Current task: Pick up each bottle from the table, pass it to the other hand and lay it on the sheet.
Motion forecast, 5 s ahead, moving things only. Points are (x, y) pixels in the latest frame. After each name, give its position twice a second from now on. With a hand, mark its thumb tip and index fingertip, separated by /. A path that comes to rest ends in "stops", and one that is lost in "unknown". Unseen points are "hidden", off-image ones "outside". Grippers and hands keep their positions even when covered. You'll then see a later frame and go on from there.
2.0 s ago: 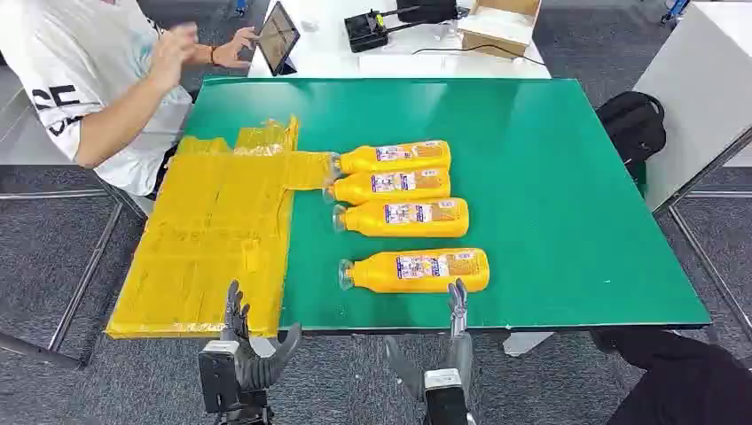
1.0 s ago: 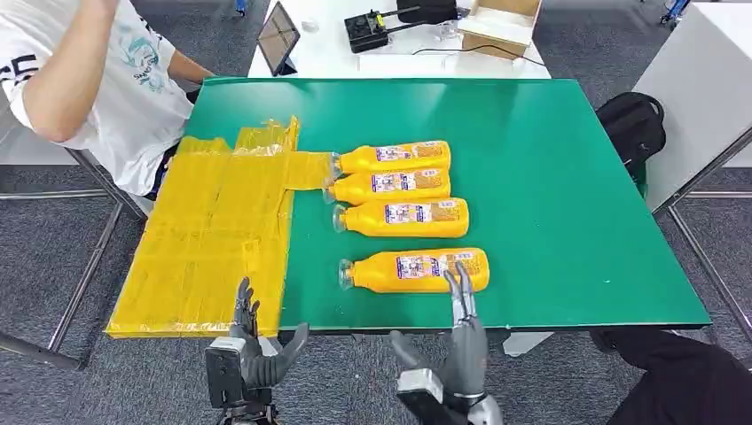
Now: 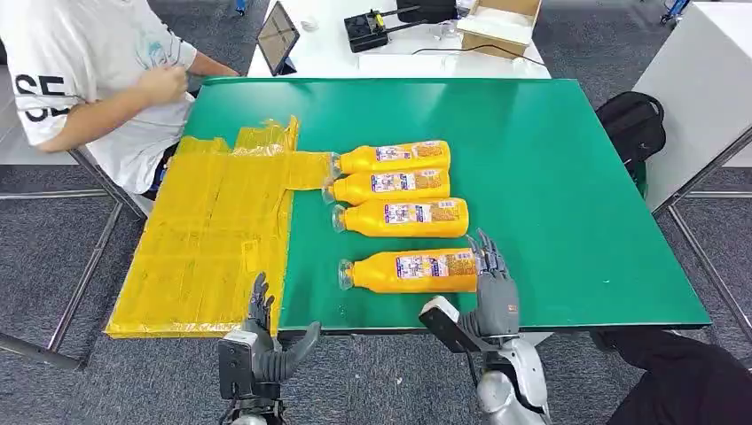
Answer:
orange bottle: (417, 271) (417, 271) (414, 263) (400, 256) (389, 248) (389, 244) (389, 247) (385, 252) (385, 252) (389, 246) (406, 227)
orange bottle: (403, 217) (403, 217) (403, 217) (392, 213) (383, 210) stops
left robot hand: (317, 323)/(262, 274) (324, 323)/(274, 271) (329, 323)/(280, 270) (330, 323)/(282, 270) (331, 323)/(283, 271) stops
right robot hand: (437, 302)/(469, 237) (437, 291)/(465, 236) (435, 279)/(461, 228) (428, 269)/(445, 217) (423, 259)/(432, 208) (423, 258)/(428, 218) (423, 261)/(427, 221) (421, 271)/(426, 226) (421, 271)/(425, 229) (422, 272)/(430, 231) (431, 269)/(456, 226)
human hand on the left: (183, 70)/(186, 80) (179, 137)/(180, 150) (179, 140)/(179, 151) (177, 143)/(177, 155) (175, 146)/(175, 158) (177, 140)/(177, 153) (180, 142)/(177, 154) (180, 142)/(177, 154) (180, 142)/(177, 154) (192, 144)/(190, 158) (250, 162)/(252, 178)

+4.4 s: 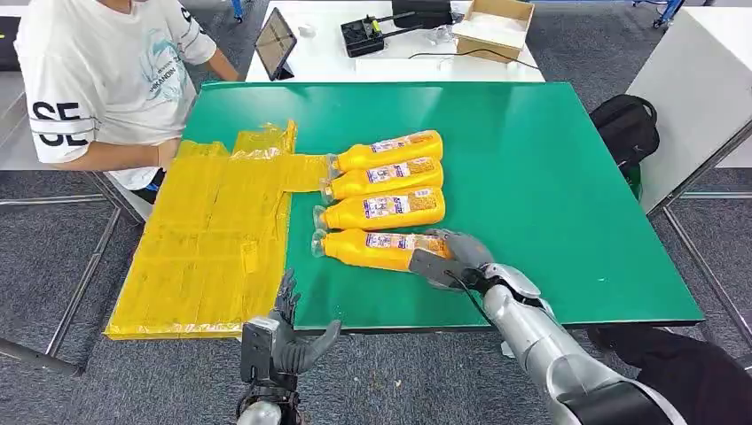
orange bottle: (385, 250) (403, 231) (420, 211) (410, 210) (369, 238) (341, 267) (302, 305) (304, 305) (305, 305) (281, 270) (229, 210)
orange bottle: (383, 210) (383, 210) (383, 210) (389, 221) (403, 265) stops
left robot hand: (337, 322)/(290, 270) (336, 321)/(289, 270) (334, 320)/(287, 271) (334, 320)/(294, 268) (326, 312)/(297, 248) (320, 310)/(290, 245) (320, 310)/(291, 249) (320, 309)/(287, 257) (320, 309)/(283, 265) (302, 273)/(259, 236) (249, 232)/(218, 176)
right robot hand: (421, 272)/(425, 232) (430, 270)/(451, 227) (439, 267)/(476, 222) (431, 274)/(475, 223) (394, 298)/(431, 243) (370, 323)/(399, 267) (340, 355)/(352, 297) (336, 356)/(349, 300) (333, 358)/(347, 302) (320, 356)/(338, 276) (349, 325)/(358, 239)
human hand on the left: (180, 141)/(177, 154) (239, 158)/(240, 174) (297, 176)/(302, 194) (336, 205)/(350, 223) (343, 250)/(349, 264) (300, 216)/(302, 227) (176, 54)/(169, 50) (174, 55)/(175, 55) (172, 56)/(181, 60) (176, 57)/(186, 62) (179, 58)/(189, 63)

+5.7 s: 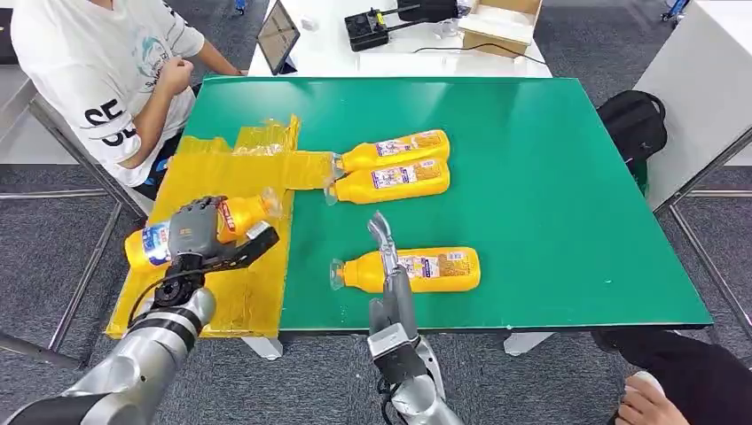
orange bottle: (200, 231) (204, 236) (208, 241) (211, 245) (216, 238) (221, 202) (226, 146) (227, 135) stops
orange bottle: (407, 269) (407, 269) (407, 269) (407, 269) (407, 269) (407, 269) (407, 269) (407, 269) (405, 273) (400, 282) (399, 286)
left robot hand: (235, 241)/(221, 198) (238, 237)/(224, 197) (241, 233)/(227, 195) (244, 229)/(230, 194) (204, 206)/(146, 179) (212, 211)/(136, 182) (253, 235)/(176, 195) (270, 242)/(197, 198) (276, 243)/(205, 198) (287, 243)/(219, 198) (293, 246)/(228, 201)
right robot hand: (375, 301)/(371, 220) (376, 299)/(373, 221) (377, 297)/(374, 223) (378, 295)/(376, 224) (349, 301)/(366, 229) (354, 287)/(374, 221) (382, 261)/(394, 204) (394, 257)/(402, 202) (400, 272)/(401, 211) (402, 301)/(395, 230) (402, 310)/(392, 239)
human hand on the left: (181, 58)/(192, 63) (184, 72)/(192, 79) (186, 87)/(193, 95) (189, 101)/(194, 110) (174, 179)/(181, 189) (172, 177)/(180, 188) (177, 120)/(187, 134) (115, 24)/(93, 0) (113, 9)/(92, 0) (115, 14)/(99, 1) (133, 29)/(128, 12)
second person's hand: (656, 390)/(626, 379) (682, 395)/(653, 383) (707, 400)/(679, 387) (733, 405)/(705, 391) outside outside outside outside outside outside outside

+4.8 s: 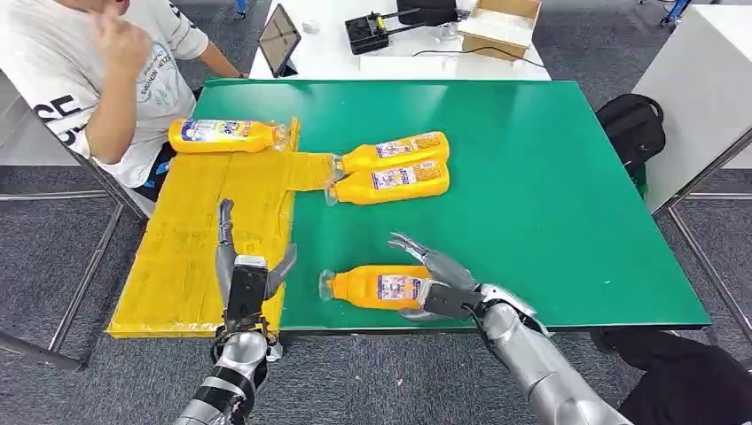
orange bottle: (397, 288) (403, 283) (417, 276) (428, 272) (445, 268) (448, 261) (398, 244) (416, 205) (448, 203) (427, 218) (380, 235)
orange bottle: (389, 182) (389, 182) (390, 184) (391, 186) (391, 186) (391, 185) (389, 182) (389, 182) (389, 182) (389, 182) (395, 212)
left robot hand: (293, 245)/(228, 200) (293, 247)/(229, 204) (295, 250)/(233, 209) (298, 252)/(237, 210) (300, 253)/(240, 210) (299, 254)/(239, 212) (302, 261)/(244, 217) (308, 265)/(251, 221) (333, 269)/(288, 209) (348, 279)/(320, 205) (351, 287)/(323, 220)
right robot hand: (399, 312)/(390, 241) (407, 304)/(395, 235) (416, 298)/(405, 235) (428, 296)/(416, 236) (444, 290)/(432, 239) (444, 283)/(434, 235) (398, 272)/(400, 221) (408, 243)/(436, 191) (432, 240)/(476, 190) (412, 255)/(456, 203) (379, 276)/(407, 219)
human hand on the left: (120, 21)/(110, 2) (159, 45)/(163, 31) (179, 54)/(177, 37) (183, 52)/(173, 32) (186, 54)/(180, 35) (168, 54)/(162, 50) outside outside outside (235, 68)/(250, 77) (270, 133)/(284, 145)
human hand on the right: (240, 80)/(249, 75) (223, 75)/(234, 68) (190, 53)/(191, 42) (176, 43)/(170, 29) (180, 47)/(172, 35) (219, 68)/(229, 61) (236, 77)/(247, 74) (239, 76)/(249, 73) (239, 76)/(249, 73) (239, 76)/(249, 73) outside

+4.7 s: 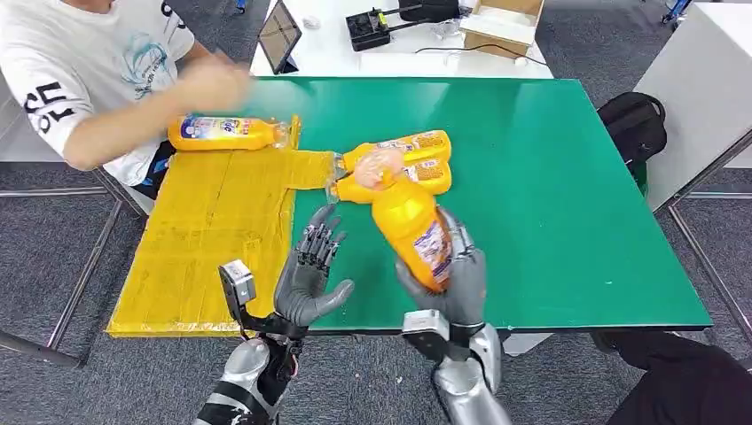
orange bottle: (411, 225) (364, 240) (320, 253) (302, 260) (300, 263) (296, 266) (293, 268) (286, 257) (278, 239) (255, 226) (242, 219)
orange bottle: (389, 182) (398, 228) (406, 265) stops
left robot hand: (351, 283)/(330, 205) (351, 289)/(319, 227) (346, 294)/(306, 246) (334, 294)/(293, 253) (331, 291)/(289, 253) (325, 285)/(283, 247) (320, 278)/(277, 242) (311, 259)/(273, 222) (296, 236)/(267, 198) (268, 215)/(237, 181) (266, 218)/(240, 175)
right robot hand: (397, 263)/(439, 209) (370, 283)/(391, 224) (343, 300)/(347, 237) (327, 304)/(328, 243) (323, 307)/(323, 245) (318, 310)/(317, 243) (312, 314)/(311, 241) (309, 316)/(312, 234) (307, 315)/(312, 228) (340, 291)/(344, 211) (357, 282)/(363, 205)
human hand on the left: (235, 68)/(250, 77) (287, 166)/(301, 179) (330, 243)/(342, 260) (331, 242)/(344, 260) (305, 233)/(315, 250) (244, 200)/(251, 214) (183, 166)/(187, 179) (171, 160)/(174, 172) (171, 162)/(175, 173) (172, 162)/(175, 174) outside

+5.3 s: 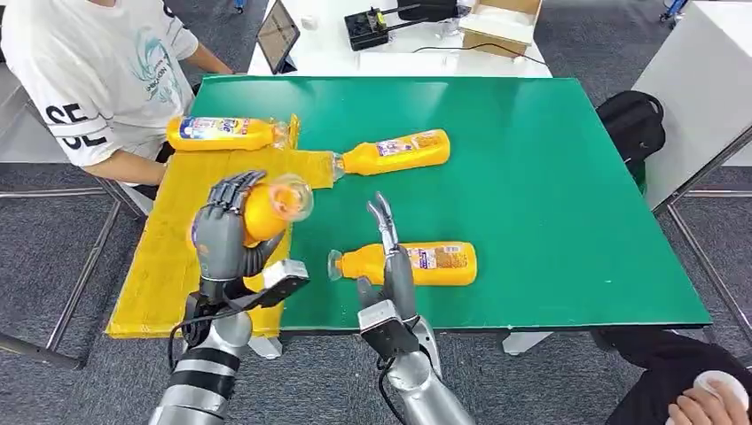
orange bottle: (244, 217) (215, 210) (220, 218) (227, 235) (223, 245) (223, 245) (227, 242) (234, 241) (233, 245) (229, 253) (229, 256)
left robot hand: (282, 232)/(264, 173) (255, 224)/(240, 160) (259, 229)/(254, 175) (264, 247)/(264, 205) (260, 257)/(257, 216) (257, 254)/(249, 205) (260, 240)/(251, 202) (267, 233)/(261, 202) (265, 226)/(254, 194) (241, 202)/(219, 172) (228, 190)/(197, 156)
right robot hand: (362, 278)/(369, 203) (363, 277)/(371, 201) (362, 275)/(369, 195) (364, 276)/(371, 187) (367, 278)/(372, 182) (365, 278)/(368, 184) (365, 278)/(366, 187) (373, 274)/(372, 190) (377, 272)/(377, 192) (376, 273)/(378, 196) (374, 274)/(375, 201)
second person's hand: (740, 397)/(710, 382) (690, 387)/(660, 371) (656, 384)/(627, 370) (640, 384)/(612, 371) (640, 383)/(607, 369) (658, 390)/(619, 375) (708, 409)/(654, 387) (722, 399)/(669, 371) (737, 394)/(686, 365) (747, 397)/(702, 372) (745, 413)/(719, 394)

